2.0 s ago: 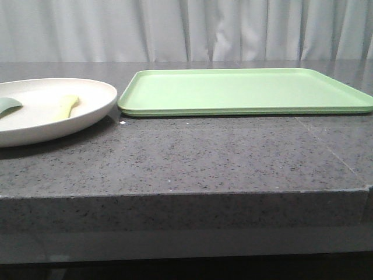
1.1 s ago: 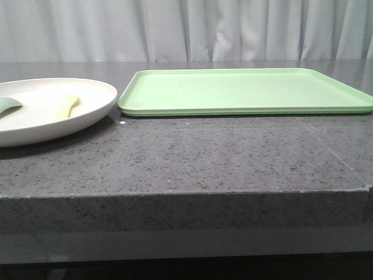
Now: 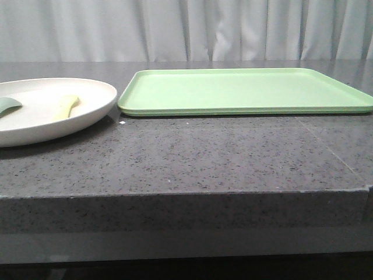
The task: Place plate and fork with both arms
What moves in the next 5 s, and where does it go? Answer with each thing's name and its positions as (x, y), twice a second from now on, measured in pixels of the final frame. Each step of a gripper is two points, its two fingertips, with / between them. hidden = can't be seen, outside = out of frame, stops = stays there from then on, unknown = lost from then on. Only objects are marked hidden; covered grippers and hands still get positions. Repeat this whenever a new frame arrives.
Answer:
cream round plate: (28, 111) (28, 111) (28, 111) (28, 111) (28, 111) (28, 111) (28, 111) (27, 108) (25, 99) (42, 55) (98, 39)
yellow plastic fork: (64, 110) (64, 110) (64, 110) (64, 110) (64, 110) (64, 110) (64, 110) (62, 109) (56, 108) (76, 59) (134, 41)
grey-green spoon: (1, 109) (1, 109) (1, 109) (1, 109) (1, 109) (1, 109) (1, 109) (1, 104) (0, 90) (9, 52) (70, 39)
robot's left gripper: outside outside outside outside outside outside outside outside outside outside (12, 27)/(14, 26)

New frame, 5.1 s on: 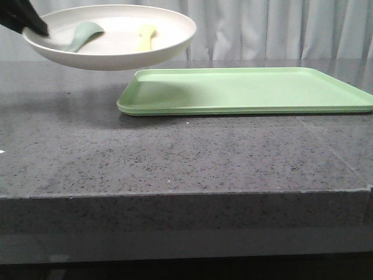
cream round plate: (110, 37) (192, 64) (220, 76) (234, 79) (235, 83) stops
yellow plastic fork: (146, 40) (218, 67) (242, 78) (255, 82) (255, 84) stops
grey-green spoon: (82, 37) (163, 65) (190, 77) (203, 81) stops
robot's left gripper: (34, 30)/(36, 29) (136, 60)/(137, 59) (159, 76)/(160, 76) (168, 78)/(170, 77) (162, 79)/(173, 73) (123, 15)/(132, 13) outside outside outside outside outside
robot's right gripper: outside outside outside outside outside outside outside outside outside outside/(357, 0) (250, 56)/(282, 60)

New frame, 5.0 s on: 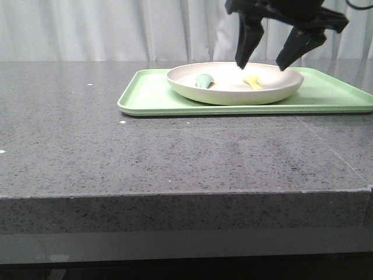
yellow plastic fork: (255, 85) (255, 85) (254, 85) (270, 71) (287, 58) (304, 54) (320, 82) (322, 91) stops
robot's right gripper: (250, 56)/(282, 61) (243, 83)/(273, 87) (254, 87)/(270, 88) (255, 87)/(269, 88) (258, 54)/(272, 56) (315, 47)/(330, 49) (321, 83)/(336, 84) (317, 85)/(340, 87) (349, 16)/(352, 16) outside outside

